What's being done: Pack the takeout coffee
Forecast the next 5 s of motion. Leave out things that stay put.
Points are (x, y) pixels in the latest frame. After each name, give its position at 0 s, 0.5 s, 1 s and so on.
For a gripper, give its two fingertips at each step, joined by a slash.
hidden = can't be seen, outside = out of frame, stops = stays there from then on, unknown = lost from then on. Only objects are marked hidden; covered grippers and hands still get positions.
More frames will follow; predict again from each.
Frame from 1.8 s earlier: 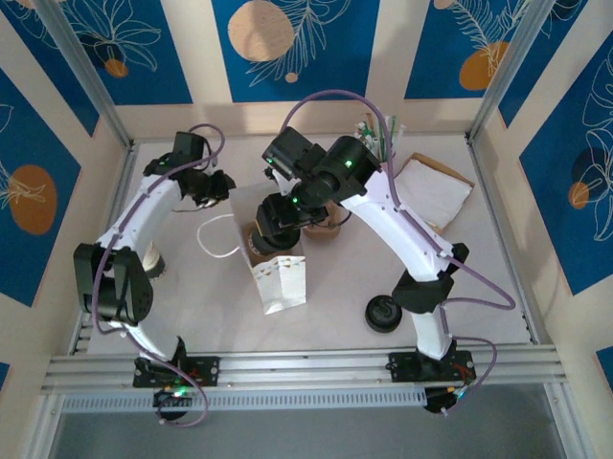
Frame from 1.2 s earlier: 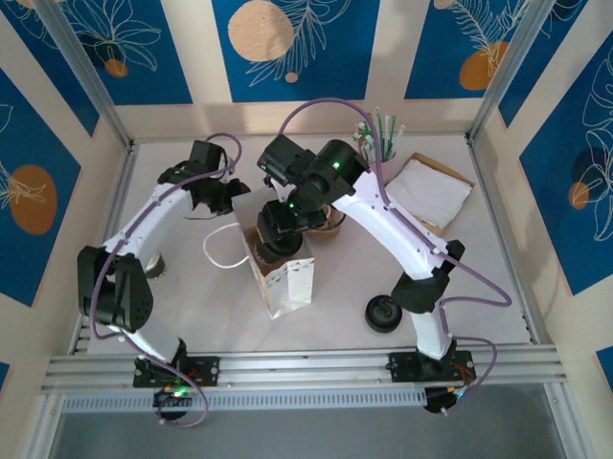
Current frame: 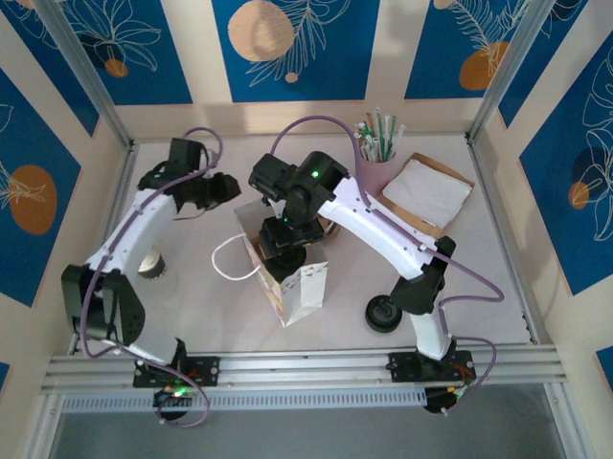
black lidded coffee cup: (284, 259) (284, 260) (285, 261) (289, 265) stops
robot's left gripper: (230, 196)/(238, 192) (212, 232)/(219, 228) (218, 241)/(224, 237) (237, 236)/(242, 233) (236, 229)/(242, 227) (234, 228)/(240, 225) (234, 228)/(240, 225) (234, 228)/(240, 225) (233, 228)/(239, 226) stops
robot's right gripper: (274, 254)/(298, 245) (275, 256)/(299, 247) (276, 257)/(300, 248) (281, 264)/(304, 254) (284, 266)/(307, 257) (286, 269)/(309, 259) (286, 269)/(309, 259) (286, 265)/(308, 255) stops

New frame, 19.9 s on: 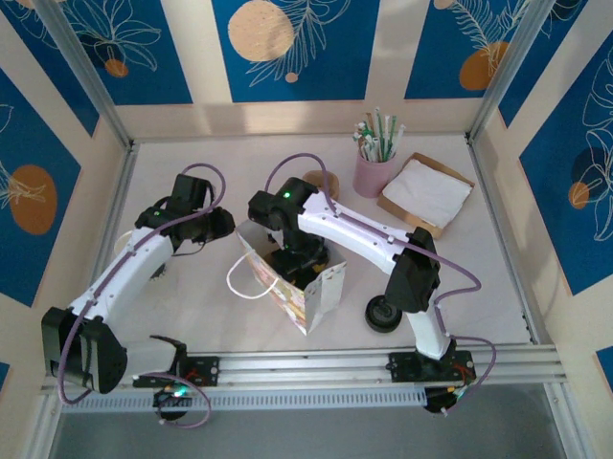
black lidded coffee cup: (303, 279) (303, 280) (303, 281) (303, 281) (303, 282) (303, 282) (302, 281) (300, 276) (296, 268) (293, 248) (297, 229)
patterned white paper bag: (294, 273) (294, 273) (294, 272) (293, 272) (293, 272) (293, 272) (293, 270) (292, 266) (289, 260) stops
robot's left gripper: (224, 228)/(231, 225) (224, 229)/(231, 226) (224, 229)/(231, 226) (224, 229)/(231, 227) (224, 229)/(231, 227) (224, 229)/(231, 227) (224, 229)/(231, 227) (224, 229)/(231, 227) (224, 229)/(231, 227) (221, 228)/(228, 226) (198, 207)/(221, 202)
robot's right gripper: (294, 284)/(314, 272) (295, 285)/(315, 273) (295, 285)/(315, 273) (297, 288)/(317, 276) (298, 290)/(318, 277) (299, 291)/(318, 278) (299, 291)/(318, 278) (299, 285)/(318, 272) (292, 271)/(311, 258) (291, 255)/(312, 242) (302, 234)/(325, 222)

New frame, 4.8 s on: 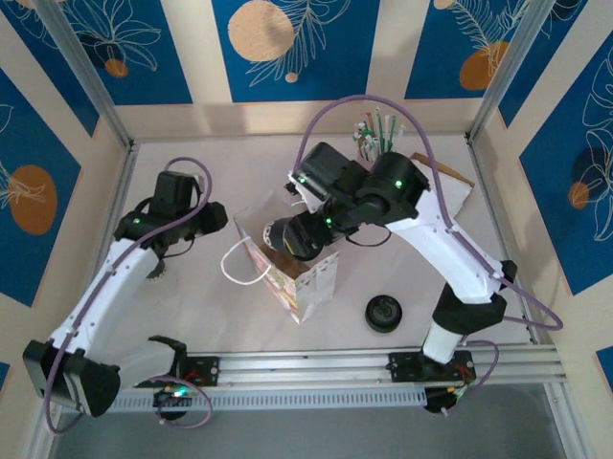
black lidded coffee cup: (291, 236) (306, 218) (346, 223) (335, 238) (333, 238) (331, 237) (331, 235) (330, 233) stops
robot's left gripper: (211, 219)/(223, 216) (199, 186)/(235, 190) (275, 186)/(298, 228) (318, 208)/(326, 256) (320, 217)/(325, 252) (318, 220)/(323, 253) (318, 220)/(325, 253) (319, 221)/(327, 254) (318, 222)/(328, 254) (319, 215)/(333, 256) (287, 203)/(309, 249)
robot's right gripper: (296, 242)/(319, 229) (315, 225)/(338, 214) (361, 229)/(382, 223) (352, 240)/(371, 235) (349, 240)/(367, 235) (345, 241)/(366, 235) (344, 237)/(366, 232) (344, 235)/(366, 230) (343, 234)/(366, 229) (343, 233)/(363, 228) (341, 229)/(361, 226)

